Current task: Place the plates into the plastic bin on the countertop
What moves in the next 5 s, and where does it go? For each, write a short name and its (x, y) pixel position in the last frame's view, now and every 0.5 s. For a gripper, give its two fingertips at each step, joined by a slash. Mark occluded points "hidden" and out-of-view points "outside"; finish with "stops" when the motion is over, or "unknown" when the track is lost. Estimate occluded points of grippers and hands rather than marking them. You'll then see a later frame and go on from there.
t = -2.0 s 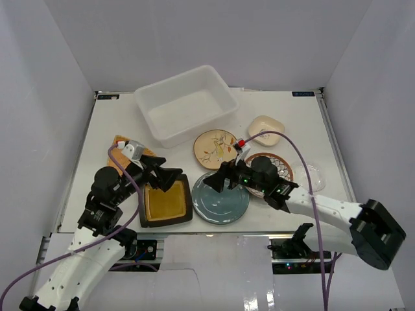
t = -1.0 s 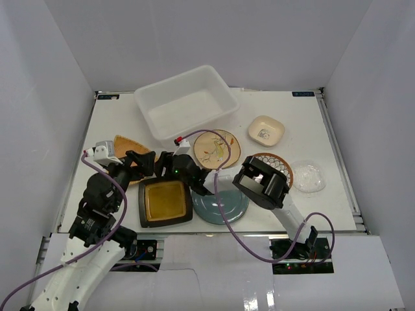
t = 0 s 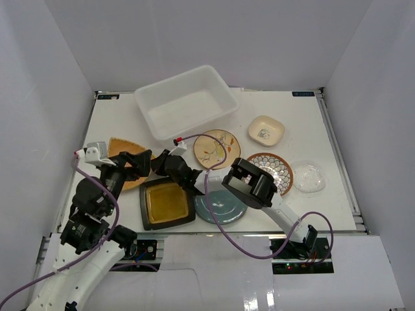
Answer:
fan-shaped wicker plate: (128, 163) (110, 153) (161, 95) (180, 104) (184, 115) stops
round teal plate: (220, 197) (220, 197) (220, 197) (220, 197) (220, 197) (220, 197) (220, 197) (221, 196) (224, 184) (211, 138) (187, 94)
robot's left gripper: (128, 151)/(149, 149) (103, 146)/(124, 145) (132, 164)/(152, 159) (143, 195)/(162, 185) (145, 192)/(165, 184) (170, 173)/(187, 174) (176, 175)/(192, 179) (175, 174)/(191, 179) (169, 171)/(186, 171) (155, 167)/(172, 163) (163, 175)/(178, 170)
robot's right gripper: (149, 162)/(150, 162) (136, 149)/(137, 148) (188, 89)/(189, 89) (190, 99)/(195, 100) (189, 108)/(202, 106) (231, 180)/(241, 182) (240, 197)/(249, 203) (239, 197)/(239, 197) (247, 185)/(247, 185) (236, 130)/(236, 130) (208, 84)/(208, 84)

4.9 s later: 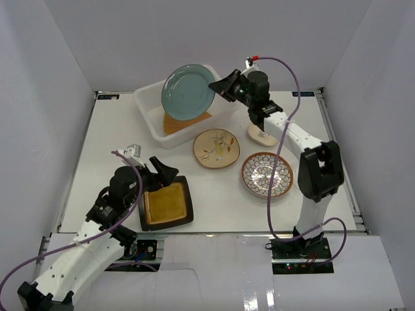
round teal plate: (188, 92) (183, 105) (183, 115) stops
beige plate with bird design: (217, 149) (217, 149) (217, 149) (216, 150) (216, 153) (215, 156) (220, 128) (185, 99) (183, 111) stops
petal-patterned plate with brown rim: (267, 175) (267, 175) (267, 175) (267, 175) (267, 175) (267, 175) (267, 175) (264, 174) (256, 176) (237, 141) (199, 107)
robot's left gripper: (161, 174)/(177, 170) (173, 171)/(187, 167) (184, 169)/(198, 164) (192, 161)/(201, 157) (198, 152)/(198, 152) (192, 161)/(192, 161) (194, 128)/(194, 128) (161, 102)/(161, 102) (156, 111)/(169, 103) (150, 97)/(165, 89) (147, 148)/(164, 156)
robot's right gripper: (211, 85)/(211, 85) (200, 98)/(200, 98) (195, 92)/(209, 95) (224, 135)/(235, 134) (242, 167)/(252, 166) (266, 178)/(284, 185) (277, 185)/(293, 197) (270, 181)/(279, 189) (271, 185)/(271, 185) (263, 151)/(263, 151) (219, 106)/(220, 107)

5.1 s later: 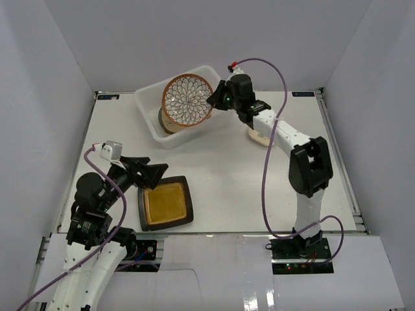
petal-patterned plate with brown rim: (188, 100) (184, 110) (184, 112) (184, 112) (184, 112) (184, 112) (184, 112) (184, 112) hidden hidden hidden
square yellow plate with black rim: (165, 203) (165, 203) (165, 203) (165, 203) (173, 193) (187, 163) (183, 95) (183, 108) stops
small cream square dish: (266, 131) (266, 131) (266, 131) (266, 131) (266, 131) (266, 131) (266, 131) (266, 131) (266, 131) (266, 129) (263, 108)
robot's left gripper: (149, 157)/(166, 163) (149, 166)/(167, 169) stops
robot's right gripper: (208, 100)/(208, 100) (191, 106)/(202, 107) (201, 114)/(215, 112) (193, 202)/(203, 199) (179, 202)/(179, 202) (212, 158)/(212, 158) (200, 89)/(200, 89) (193, 98)/(205, 102) (260, 102)/(276, 107) (275, 139)/(283, 142) (274, 108)/(274, 108)

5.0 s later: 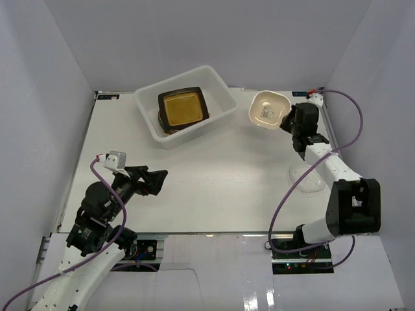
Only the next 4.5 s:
small cream square dish: (270, 110) (195, 90) (182, 108) stops
clear glass plate: (307, 177) (307, 177) (307, 177) (307, 177) (307, 180) (249, 135) (189, 111) (181, 108) stops
robot's left gripper: (148, 166)/(166, 170) (148, 166)/(166, 170) (147, 166)/(166, 170) (148, 168)/(166, 174) (148, 167)/(166, 173) (147, 167)/(166, 173) (142, 167)/(161, 170) (139, 166)/(158, 168) (140, 165)/(160, 167) (147, 164)/(166, 169)
robot's right gripper: (283, 119)/(283, 119) (210, 91)/(210, 91) (213, 107)/(226, 107) (284, 172)/(302, 180) (291, 181)/(292, 181) (249, 134)/(249, 134) (180, 110)/(180, 110) (165, 114)/(174, 106) (180, 122)/(198, 110) (243, 173)/(261, 167)

